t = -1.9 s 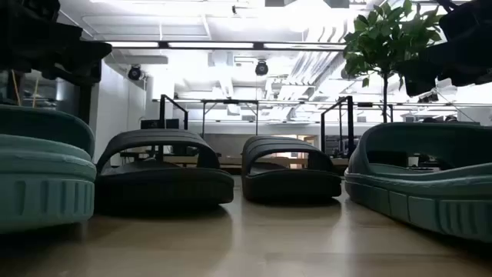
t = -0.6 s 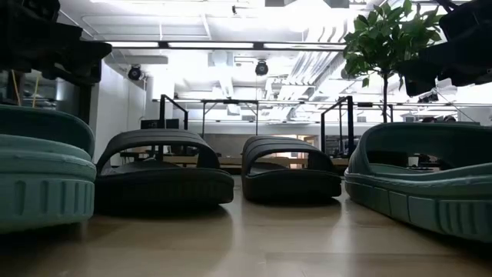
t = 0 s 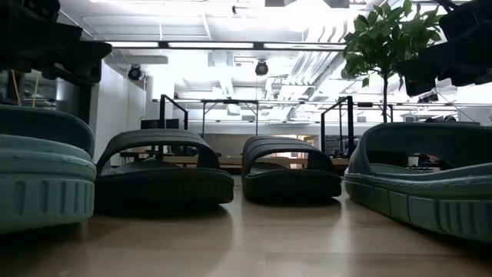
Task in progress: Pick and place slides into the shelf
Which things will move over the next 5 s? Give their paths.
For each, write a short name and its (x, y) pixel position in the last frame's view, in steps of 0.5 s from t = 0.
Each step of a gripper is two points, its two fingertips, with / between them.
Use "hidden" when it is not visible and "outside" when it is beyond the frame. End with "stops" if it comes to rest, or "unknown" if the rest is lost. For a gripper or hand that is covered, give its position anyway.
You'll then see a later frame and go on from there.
robot's left gripper: (109, 47)/(84, 35) (109, 47)/(84, 35) (109, 47)/(84, 35) (109, 47)/(84, 35) (109, 48)/(84, 34) (109, 50)/(84, 32) (122, 54)/(109, 36) (125, 45)/(116, 25) (125, 50)/(117, 28) stops
robot's right gripper: (416, 57)/(394, 69) (416, 57)/(394, 69) (416, 57)/(394, 69) (416, 57)/(394, 69) (416, 58)/(394, 69) (415, 55)/(395, 70) (415, 55)/(395, 71) (390, 47)/(379, 58) (402, 0)/(387, 17) outside/(374, 6) (359, 2)/(350, 13)

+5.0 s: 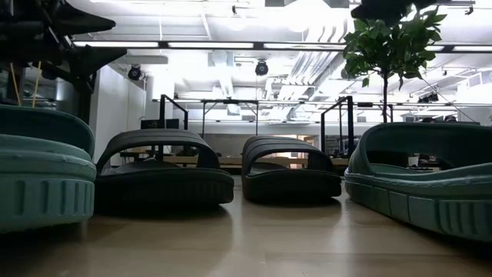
robot's left gripper: (125, 50)/(117, 28) (122, 31)/(109, 7) (121, 25)/outside (123, 28)/(112, 3) (121, 24)/outside (122, 25)/outside (122, 29)/(110, 3) (122, 31)/(110, 5) stops
robot's right gripper: (359, 2)/(350, 13) outside (344, 1)/(339, 1) (352, 31)/(347, 35) (373, 12)/(361, 18) (410, 61)/(393, 55) (405, 112)/(393, 89) (395, 125)/(384, 100) (406, 166)/(398, 137) (403, 167)/(397, 141) (400, 154)/(400, 152)

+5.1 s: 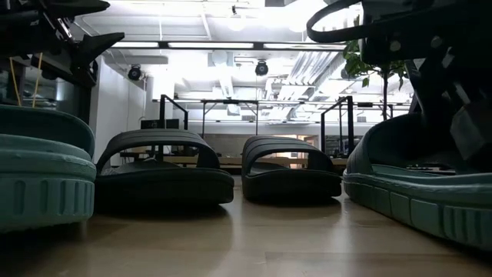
teal slide sandal: (430, 180) (423, 122) (398, 55) (352, 28) (327, 15) (327, 11) (301, 17) (288, 44) (272, 69) (271, 94) (289, 111)
robot's left gripper: (123, 34)/(111, 8) (123, 34)/(111, 8) (123, 34)/(111, 9) (123, 39)/(112, 15) (125, 46)/(115, 22) (120, 21)/outside (121, 31)/(116, 11) (121, 35)/(117, 16) (121, 36)/(118, 18) (121, 40)/(118, 23) (121, 42)/(119, 25)
robot's right gripper: (400, 154)/(400, 152) (391, 119)/(391, 118) (356, 64)/(356, 64) (321, 28)/(321, 28) (311, 14)/(311, 14) (318, 9)/(318, 9) (295, 24)/(295, 24) (280, 58)/(280, 58) (265, 84)/(265, 84) (264, 107)/(264, 107) (282, 116)/(282, 116)

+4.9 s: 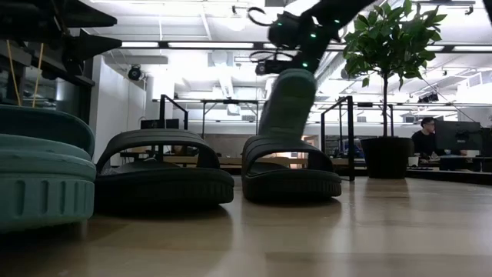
teal slide sandal: (287, 110) (296, 117) (305, 124) (311, 129) (313, 133) (315, 134) (315, 135) (312, 137) (303, 141) (296, 137) (290, 134)
robot's right gripper: (279, 118)/(279, 118) (294, 105)/(294, 105) (297, 111)/(297, 111) (307, 133)/(307, 133) (305, 132)/(305, 132) (305, 130)/(305, 130) (306, 131)/(306, 131) (302, 139)/(302, 139) (293, 136)/(293, 136) (287, 127)/(287, 127) (289, 126)/(289, 126)

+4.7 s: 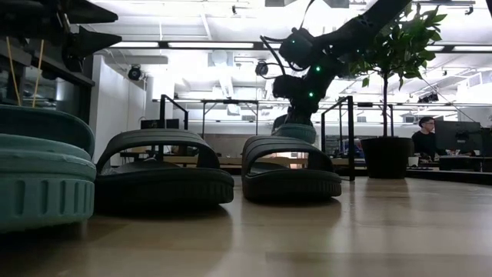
teal slide sandal: (294, 134) (288, 135) (281, 135) (276, 134) (275, 143) (274, 147) stops
robot's right gripper: (289, 126)/(289, 126) (285, 125)/(285, 125) (277, 131)/(277, 131) (272, 130)/(272, 130) (271, 144)/(271, 144) (271, 143)/(271, 142) (267, 147)/(270, 139) (268, 147)/(271, 138) (266, 140)/(269, 132) (258, 127)/(261, 120) (236, 119)/(238, 115)

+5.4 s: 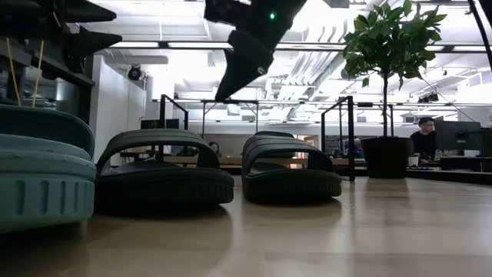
teal slide sandal: (40, 169) (40, 169) (40, 169) (40, 169) (40, 169) (40, 169) (40, 169) (40, 172) (41, 177) (42, 163) (43, 136)
robot's left gripper: (121, 38)/(117, 19) (109, 66)/(101, 42) (96, 81)/(84, 54) (86, 100)/(75, 75) (72, 103)/(54, 73) (64, 124)/(42, 94) (55, 161)/(33, 133) (52, 160)/(24, 125) (44, 154)/(19, 127) (26, 139)/(26, 139) (21, 103)/(19, 102)
robot's right gripper: (218, 101)/(220, 97) (217, 92)/(221, 86) (209, 82)/(214, 77) (207, 78)/(213, 74) (199, 66)/(206, 63) (190, 52)/(198, 51) (178, 25)/(188, 28) (172, 10)/(184, 16) stops

